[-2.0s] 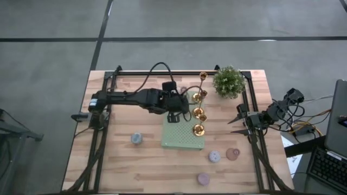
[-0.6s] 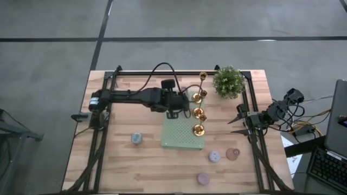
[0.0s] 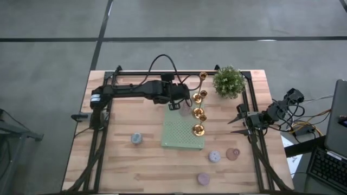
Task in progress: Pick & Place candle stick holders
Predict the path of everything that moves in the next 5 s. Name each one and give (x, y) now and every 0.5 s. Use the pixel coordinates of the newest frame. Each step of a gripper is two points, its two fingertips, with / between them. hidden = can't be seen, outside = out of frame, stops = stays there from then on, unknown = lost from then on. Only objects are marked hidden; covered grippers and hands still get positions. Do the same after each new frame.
robot's left gripper: (175, 87)/(175, 88) (179, 88)/(179, 88) (179, 88)/(179, 89) (173, 96)/(173, 96) (166, 113)/(166, 113) (156, 120)/(156, 120) (149, 124)/(149, 125) (140, 121)/(139, 121) (136, 120)/(136, 121) stops

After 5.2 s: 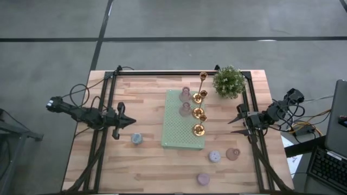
robot's right gripper: (231, 132)/(228, 125) (231, 132)/(228, 125) (231, 132)/(228, 124) (230, 127)/(228, 119) (226, 132)/(223, 125) (221, 135)/(220, 131) (230, 147)/(230, 147) (235, 153)/(235, 153) (237, 158)/(237, 154) (237, 160)/(237, 155) (237, 158)/(237, 158)

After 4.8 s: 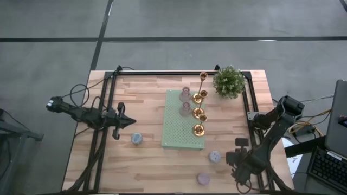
pink glass candlestick holder: hidden hidden (209, 173) (201, 171) (187, 168) (180, 165) (180, 163) stops
robot's right gripper: (237, 159)/(237, 157) (235, 160)/(235, 160) (223, 167)/(223, 166) (206, 170)/(205, 170) (190, 170)/(190, 169) (182, 164)/(182, 163) (182, 161)/(182, 160) (181, 161)/(181, 160) (181, 163)/(179, 160) (185, 160)/(184, 156) (194, 160)/(194, 160)

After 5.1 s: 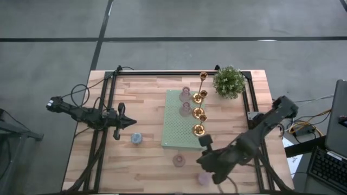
robot's left gripper: (137, 122)/(137, 122) (137, 122)/(137, 122) (133, 117)/(133, 117) (136, 121)/(136, 121) (145, 125)/(144, 129) (163, 147)/(161, 153) (176, 159)/(173, 165) (180, 159)/(177, 164) (179, 158)/(176, 162) (179, 160)/(177, 162) (178, 160)/(178, 161)
robot's right gripper: (197, 161)/(197, 161) (209, 156)/(209, 155) (217, 145)/(217, 145) (222, 135)/(222, 135) (224, 130)/(224, 130) (227, 131)/(227, 131) stops

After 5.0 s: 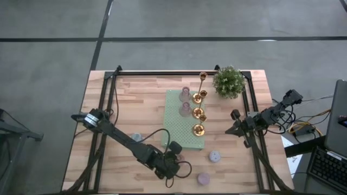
pink glass candlestick holder: (179, 160) (180, 161) (181, 161) (183, 132) (187, 122) stops
robot's left gripper: (178, 160)/(178, 161) (179, 162)/(179, 163) (177, 158)/(177, 158) (181, 128)/(181, 129) (182, 122)/(182, 122) (182, 122)/(182, 123) (183, 121)/(182, 122) (182, 121)/(181, 122) (182, 121)/(181, 122) (182, 120)/(182, 122) (181, 114)/(180, 118)

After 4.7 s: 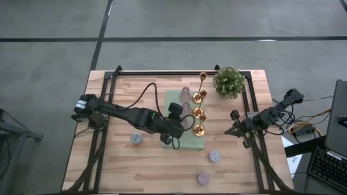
robot's left gripper: (183, 119)/(182, 123) (179, 114)/(179, 119) (175, 111)/(175, 116) (179, 116)/(179, 120) (183, 118)/(183, 122) (172, 122)/(172, 126) (151, 134)/(150, 141) (137, 133)/(138, 144) (135, 134)/(137, 144) (137, 134)/(139, 144) (138, 133)/(140, 142)

